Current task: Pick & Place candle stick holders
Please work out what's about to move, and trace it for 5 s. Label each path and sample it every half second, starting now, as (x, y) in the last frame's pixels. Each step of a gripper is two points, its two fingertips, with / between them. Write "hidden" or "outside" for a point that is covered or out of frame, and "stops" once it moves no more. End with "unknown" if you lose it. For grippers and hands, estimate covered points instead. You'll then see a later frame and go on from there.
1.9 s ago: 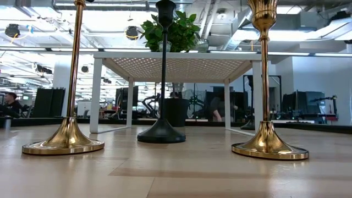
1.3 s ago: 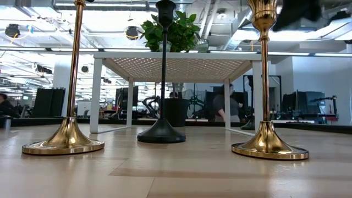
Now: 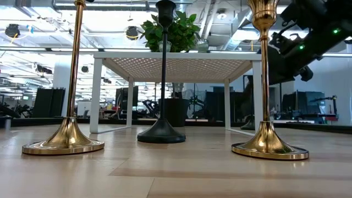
short black candlestick holder: (251, 105) (251, 105) (251, 105) (251, 101) (256, 65) (245, 26) (226, 6) (190, 13) (167, 23) (162, 28) (161, 30)
right gripper: (256, 54)/(261, 84) (252, 53)/(256, 84) (240, 77)/(246, 90) (240, 76)/(247, 89) (250, 36)/(255, 46) (240, 18)/(247, 21) (221, 0)/(229, 0) (183, 2)/(191, 4) (160, 9)/(169, 13) (157, 16)/(165, 19) (156, 18)/(164, 21)

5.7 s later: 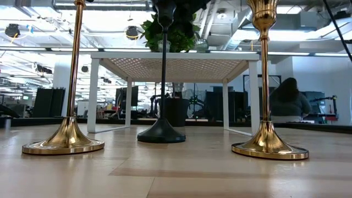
right gripper: (153, 21)/(163, 24) (153, 21)/(163, 26) (155, 10)/(172, 26) (162, 0)/(177, 9) outside outside outside (172, 3)/(201, 12) (172, 19)/(197, 23) (172, 38)/(192, 36) (162, 33)/(179, 41)

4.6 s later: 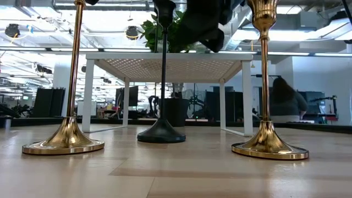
tall black candlestick holder: (163, 76) (163, 76) (164, 76) (167, 52) (175, 13) (188, 11) (191, 18) (189, 19) (187, 21) (185, 24) (185, 24)
right gripper: (172, 42)/(191, 38) (159, 30)/(176, 42) (151, 23)/(166, 40) (151, 23)/(166, 34) outside outside outside outside outside (180, 5)/(188, 5) (181, 3)/(187, 11)

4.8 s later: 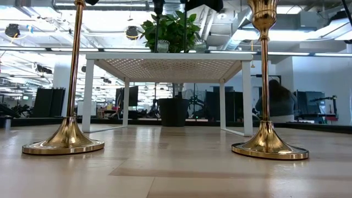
ribbed glass votive holder: (200, 47) (200, 47) (200, 47) (200, 47) (200, 47) (200, 47) (200, 47) (200, 47) (196, 47) (194, 47) (192, 47)
right gripper: (180, 2)/(186, 10) (183, 3)/(189, 13) (202, 14)/(206, 21) (213, 24)/(217, 26) (211, 36)/(214, 37) (212, 39)/(215, 42) (210, 43)/(213, 45) (208, 46)/(211, 48) (202, 45)/(206, 47) (205, 37)/(209, 39) (210, 27)/(213, 30)

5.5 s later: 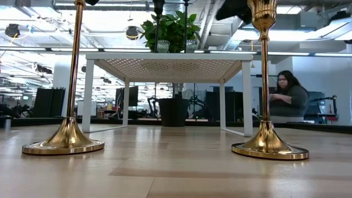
right gripper: (215, 18)/(218, 20) outside outside outside outside outside outside (275, 0)/(277, 14) (278, 0)/(276, 14) (286, 38)/(277, 30) (281, 33)/(270, 56)

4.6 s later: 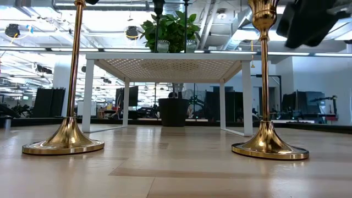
gold candlestick holder: (266, 79) (266, 79) (266, 79) (269, 78) (232, 40) (195, 4) (196, 12) (195, 21) (190, 25) (191, 26) (194, 27)
right gripper: (287, 46)/(277, 34) (279, 30)/(268, 62) (251, 15)/(241, 65) (243, 48)/(242, 65) (217, 28)/(222, 33) (192, 1)/(200, 1) (189, 6)/(197, 5) (187, 16)/(196, 15) (182, 24)/(191, 23) (183, 27)/(192, 25) (185, 31)/(194, 30)

